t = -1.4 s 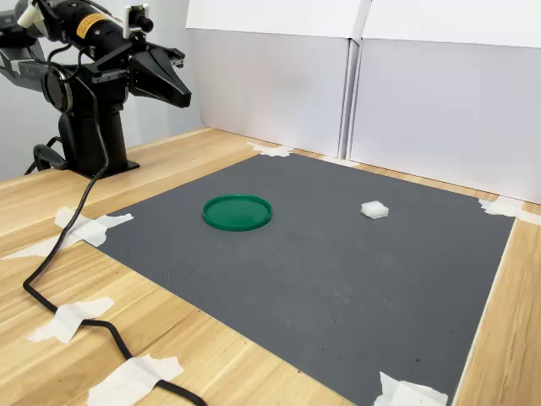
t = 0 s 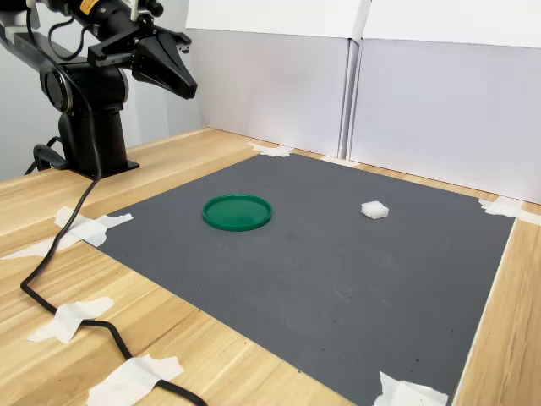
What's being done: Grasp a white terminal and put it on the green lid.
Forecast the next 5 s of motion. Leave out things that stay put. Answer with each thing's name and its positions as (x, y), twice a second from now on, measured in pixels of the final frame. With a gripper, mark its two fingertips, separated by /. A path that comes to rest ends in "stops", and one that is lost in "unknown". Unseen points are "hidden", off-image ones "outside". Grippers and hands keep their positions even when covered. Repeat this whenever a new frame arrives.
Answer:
white terminal: (374, 210) (374, 210) (374, 210) (374, 210) (374, 210) (374, 210) (374, 210) (370, 200) (360, 177) (350, 154) (317, 155)
gripper: (192, 95)/(192, 95) (233, 69)/(233, 69) (266, 72)/(266, 73) (307, 81)/(337, 86) (350, 119)/(393, 126) (359, 169)/(398, 185) (361, 187)/(398, 205) (364, 198)/(399, 217) (366, 206)/(385, 218) (356, 164)/(369, 171) (289, 130)/(297, 136)

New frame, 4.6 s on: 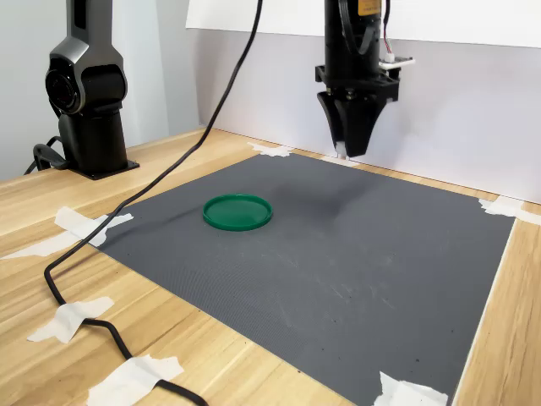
white terminal: (347, 149) (309, 157) (271, 165) (233, 173) (237, 186) (238, 202) (239, 209) (242, 212) stops
gripper: (344, 148)/(355, 156) (280, 130)/(288, 136) (251, 151)/(253, 158) (237, 174)/(238, 182) (238, 185)/(240, 195) (237, 187)/(240, 199) (242, 170)/(247, 183) (252, 79)/(252, 79) outside (179, 81)/(179, 81) (176, 95)/(176, 95)

